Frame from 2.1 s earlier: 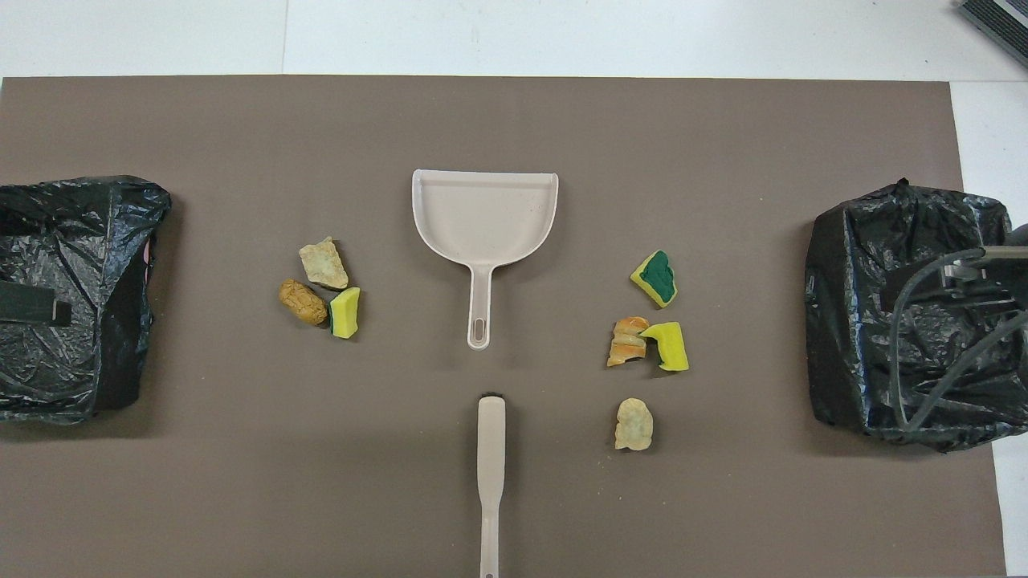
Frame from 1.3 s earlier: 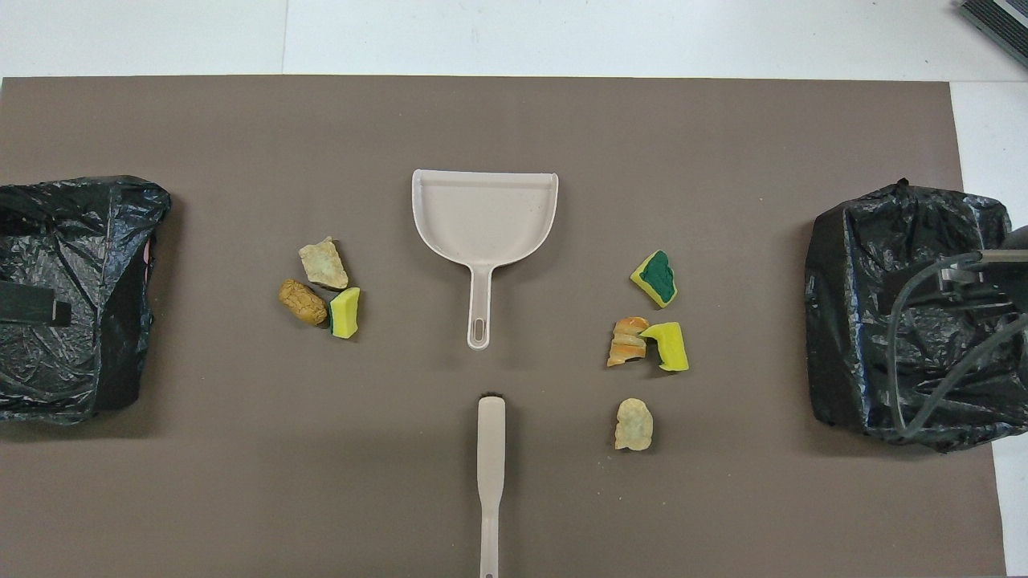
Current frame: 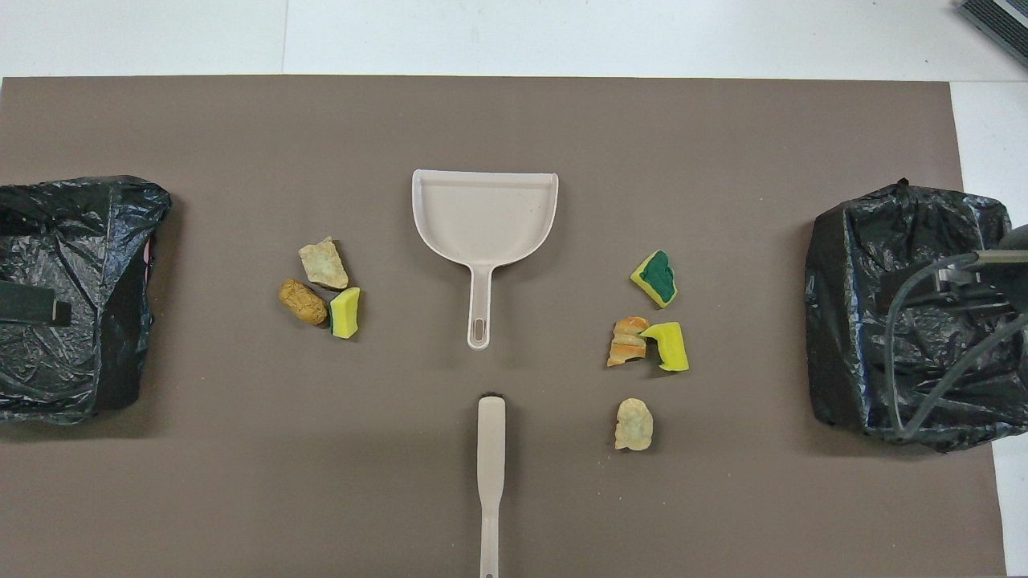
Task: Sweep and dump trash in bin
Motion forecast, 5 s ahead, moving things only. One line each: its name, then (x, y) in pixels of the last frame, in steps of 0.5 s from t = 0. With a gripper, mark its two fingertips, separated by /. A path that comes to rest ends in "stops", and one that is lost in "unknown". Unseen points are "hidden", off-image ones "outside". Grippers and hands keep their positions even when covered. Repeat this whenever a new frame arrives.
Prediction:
beige dustpan: (485, 238) (485, 238) (485, 238) (485, 238) (485, 238) (485, 238) (485, 238) (485, 238) (485, 237) (491, 225) (521, 193)
robot's left gripper: (58, 313)/outside (58, 313)/outside (58, 313)/outside (58, 313)/outside (72, 322)/outside (193, 388)/(100, 383) (327, 442)/(245, 437) (358, 465)/(283, 461) (355, 467)/(280, 463) (386, 485)/(312, 475) (473, 504)/(404, 497)
robot's right gripper: (975, 307)/(882, 304) (979, 307)/(886, 303) (946, 299)/(855, 298) (879, 293)/(794, 299) (754, 277)/(678, 285) (612, 286)/(545, 288) (536, 291)/(474, 288) (505, 304)/(451, 303) (495, 312)/(467, 312) (506, 296)/(486, 297) (577, 261)/(558, 269)

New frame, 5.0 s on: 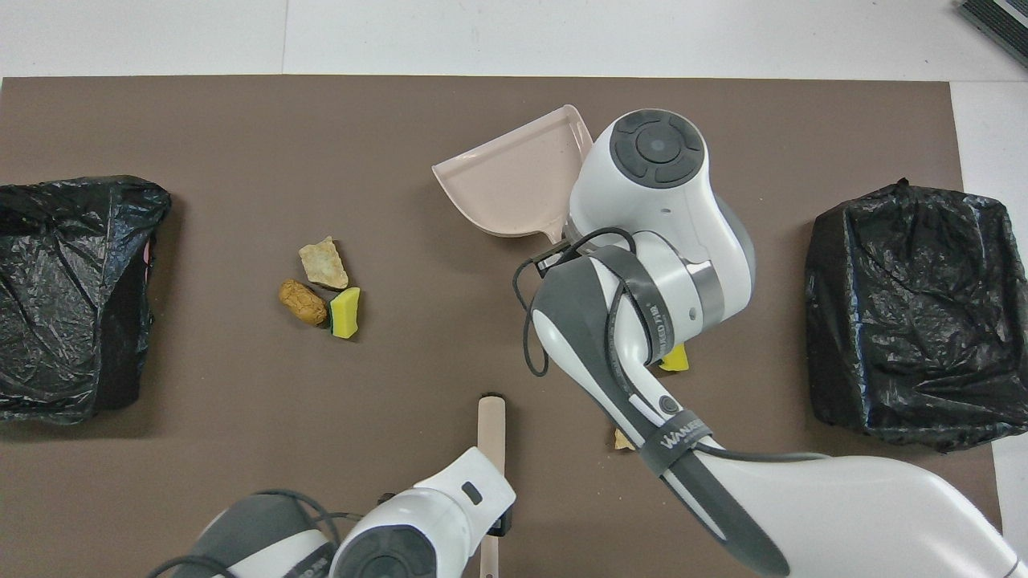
beige dustpan: (524, 191) (536, 241) (556, 269) (567, 281) (569, 285) (559, 289) (529, 299) (512, 305) (501, 307) (484, 309) (482, 306)
beige hand brush: (490, 491) (490, 491) (490, 491) (489, 491) (475, 486) (405, 451) (260, 358) (209, 296) (281, 321) (367, 357) (414, 365)
pale bread chunk: (323, 263) (323, 263) (323, 263) (323, 263) (323, 263) (323, 263) (323, 263) (323, 263) (339, 269) (406, 289) (457, 295)
brown nugget: (302, 302) (302, 302) (302, 302) (302, 302) (302, 302) (302, 302) (302, 302) (302, 302) (322, 309) (405, 338) (456, 345)
yellow sponge piece: (344, 311) (344, 311) (344, 311) (344, 311) (344, 311) (344, 311) (344, 311) (344, 311) (361, 316) (435, 333) (484, 336)
robot's left gripper: (482, 505)/(415, 499) (527, 540)/(465, 534) (524, 538)/(462, 533) (504, 537)/(470, 534) (488, 531)/(472, 529) (424, 505)/(406, 503) (257, 403)/(238, 403) (217, 331)/(199, 330) (291, 363)/(274, 363) (380, 395)/(363, 395) (434, 408)/(418, 407)
robot's right gripper: (583, 261)/(564, 269) (620, 285)/(607, 301) (650, 279)/(645, 299) (656, 277)/(654, 298) (658, 277)/(657, 297) (642, 277)/(641, 297) (603, 285)/(603, 305) (594, 286)/(595, 306) (584, 290)/(584, 310) (568, 296)/(568, 315) (563, 297)/(562, 317)

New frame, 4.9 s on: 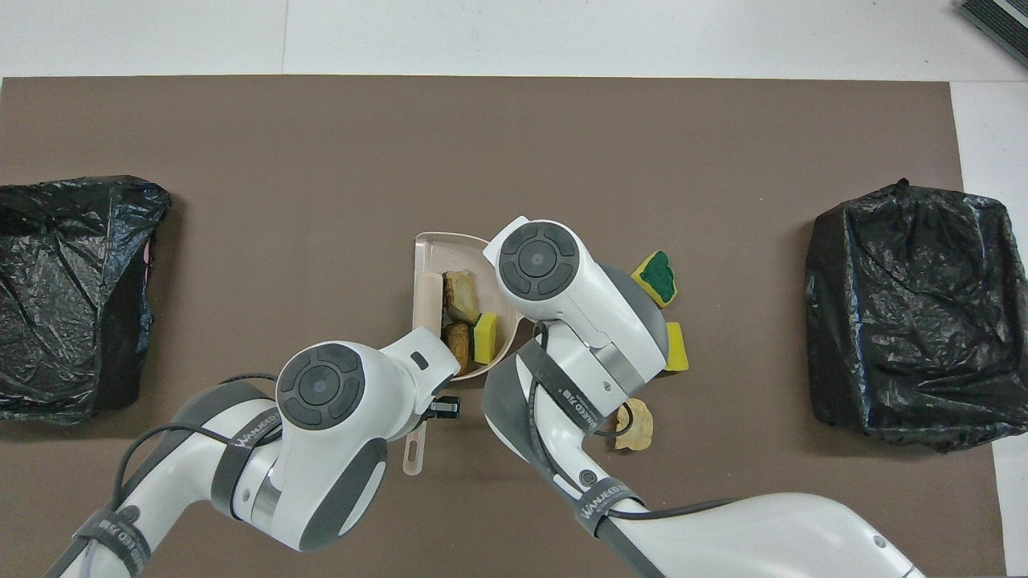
beige dustpan: (482, 307) (482, 305) (506, 283) (585, 252) (707, 239) (856, 250) (975, 263) (995, 312) (1014, 306) (1015, 297) (1008, 293)
beige hand brush: (421, 369) (389, 349) (338, 394) (422, 429) (471, 452) stops
pale bread chunk: (458, 295) (456, 294) (483, 270) (562, 240) (681, 229) (825, 240) (941, 250) (949, 301) (927, 316) stops
brown nugget: (456, 345) (455, 345) (478, 325) (556, 297) (678, 287) (825, 299) (938, 308) (961, 359) (911, 384) (898, 390) (898, 390)
yellow sponge piece: (483, 337) (488, 334) (514, 315) (593, 288) (717, 277) (867, 288) (989, 295) (1006, 337) (991, 339) (989, 333) (965, 339)
robot's left gripper: (430, 407)/(414, 406) (402, 390)/(384, 391) (350, 440)/(330, 442) (428, 479)/(409, 482) (495, 495)/(478, 496) (489, 493)/(472, 494) (492, 478)/(453, 481) (459, 410)/(399, 427) (375, 370)/(312, 385) (263, 371)/(196, 378) (186, 343)/(115, 348)
robot's right gripper: (563, 297)/(562, 317) (564, 295)/(564, 315) (597, 278)/(595, 299) (681, 253)/(679, 276) (812, 226)/(812, 248) (979, 237)/(981, 260) outside outside outside outside outside

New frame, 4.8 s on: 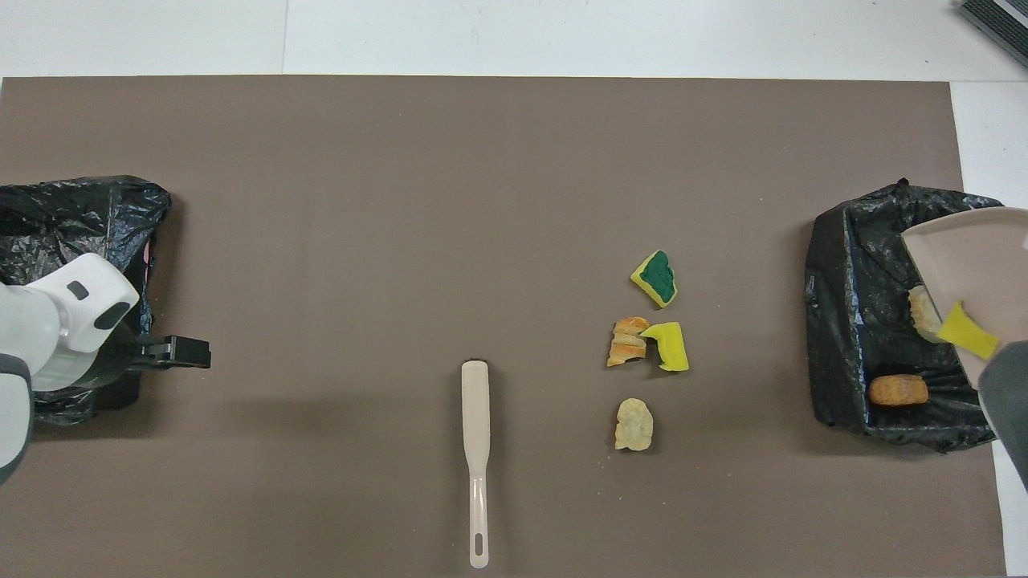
beige dustpan: (999, 295) (1024, 290) (960, 285) (881, 241) (772, 216) (657, 213) (550, 208) (497, 210) (481, 209) stops
yellow sponge piece: (969, 331) (957, 353) hidden (956, 356) hidden (956, 356) stops
robot's left gripper: (203, 358)/(135, 364) (152, 329)/(73, 333) (95, 316)/(3, 321) (64, 331)/outside (63, 330)/outside (64, 330)/outside (65, 330)/outside (65, 331)/outside (66, 331)/outside (74, 334)/outside (100, 334)/(3, 333)
robot's right gripper: outside outside outside (1016, 271)/(1005, 296) (859, 297)/(837, 310) (690, 304)/(667, 306) (560, 289)/(538, 288) (487, 287)/(467, 285) (481, 286)/(462, 284) (497, 277)/(444, 272) (521, 315)/(455, 313)

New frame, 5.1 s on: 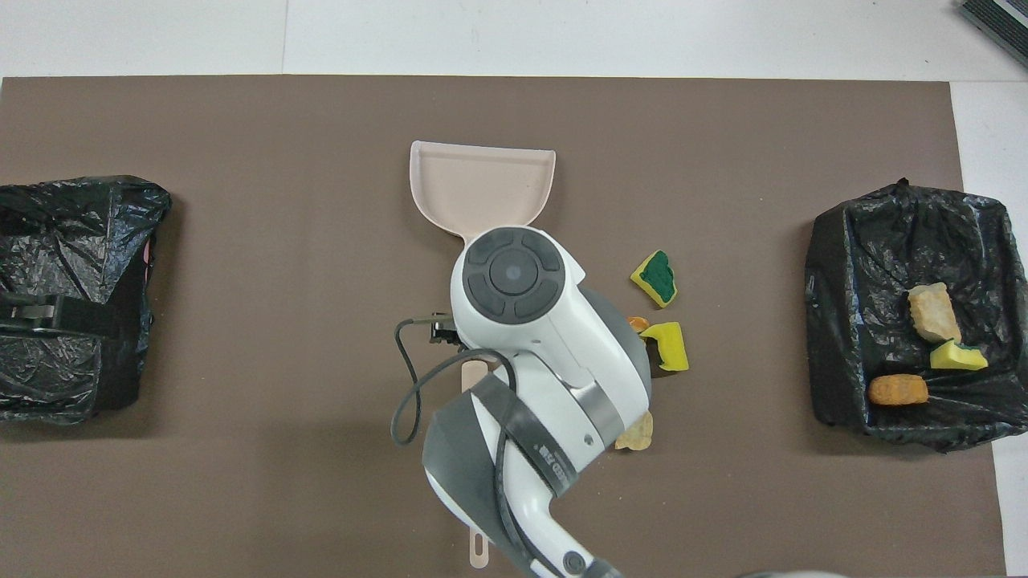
beige dustpan: (480, 209) (480, 209) (480, 209) (480, 209) (480, 209) (480, 209) (480, 209) (480, 209) (480, 210) (467, 211) (445, 239)
beige hand brush: (477, 456) (477, 456) (477, 456) (477, 456) (481, 453) (516, 440) (596, 410) (664, 361) (695, 319) (671, 303) (611, 322)
green-topped sponge piece: (654, 278) (654, 278) (654, 278) (654, 278) (654, 278) (654, 278) (654, 278) (654, 278) (654, 278) (627, 281) (565, 314)
robot's left gripper: (108, 328)/(13, 327) (252, 275)/(169, 274) (383, 262)/(309, 261) (473, 264)/(408, 262) (485, 264)/(424, 263) (509, 287)/(450, 282) (504, 288)/(455, 284) (495, 290)/(463, 288) (479, 292)/(460, 289) (421, 291)/(403, 281) (370, 300)/(356, 284)
robot's right gripper: (527, 337)/(459, 337) (525, 468)/(458, 474) (519, 523)/(459, 531) (500, 514)/(463, 518) (489, 513)/(472, 515) (516, 505)/(498, 504) (603, 474)/(584, 471) (682, 422)/(663, 421) (737, 369)/(719, 372) (714, 348)/(700, 357) (650, 354)/(640, 367)

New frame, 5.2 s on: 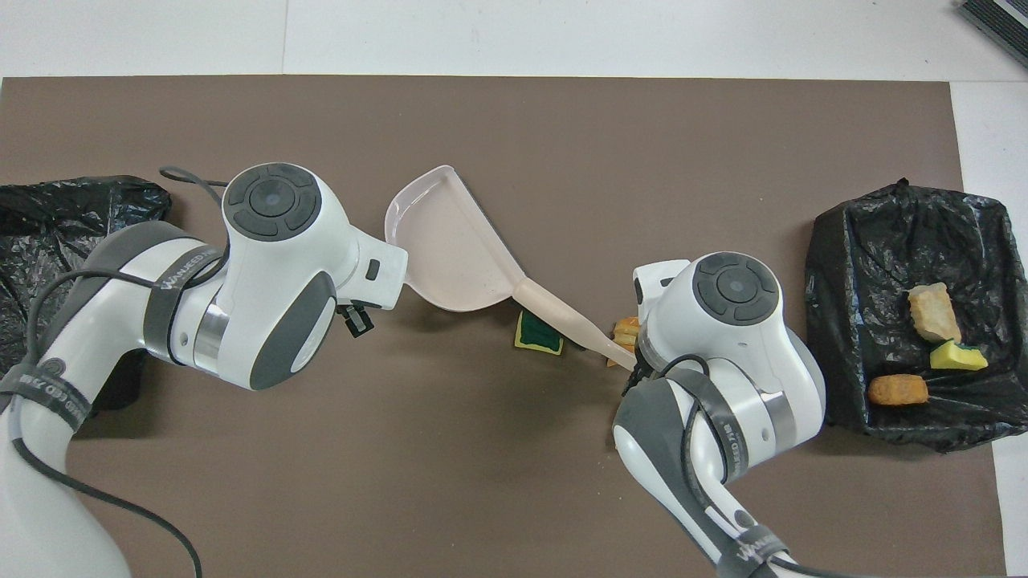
beige dustpan: (437, 254) (387, 258) (390, 319) (434, 350) (437, 350) (438, 350) (439, 350) (439, 350) (444, 351) (454, 352) (456, 353)
beige hand brush: (588, 334) (644, 323) (702, 337) (733, 370) (720, 402) (664, 403) (587, 385) (521, 400) (543, 425) (617, 462) (634, 482)
green-topped sponge piece: (538, 331) (577, 320) (583, 318) (583, 318) (582, 318) (577, 315) (497, 290) (442, 305) (444, 307) (452, 309) (454, 311)
orange croissant piece: (628, 340) (628, 340) (628, 340) (628, 340) (627, 340) (617, 336) (528, 322) (444, 361) (426, 368) (434, 368) (436, 370)
yellow L-shaped sponge piece: hidden (668, 345) (668, 345) (668, 345) (666, 344) (645, 336) (555, 320) (472, 348) (457, 356) (470, 356) (472, 358)
robot's left gripper: (354, 309)/(343, 291) (288, 307)/(281, 287) (282, 361)/(278, 340) (331, 382)/(328, 361) (332, 384)/(329, 363) (335, 385)/(331, 365) (336, 386)/(332, 365) (336, 386)/(332, 365) (339, 386)/(335, 366) (352, 391)/(348, 371) (354, 392)/(350, 372)
robot's right gripper: (645, 364)/(637, 378) (701, 361)/(690, 374) (757, 385)/(743, 393) (766, 428)/(748, 430) (737, 464)/(720, 464) (664, 463)/(647, 459) (596, 444)/(579, 444) (526, 470)/(510, 475) (560, 488)/(541, 488) (602, 539)/(583, 529) (633, 566)/(615, 556)

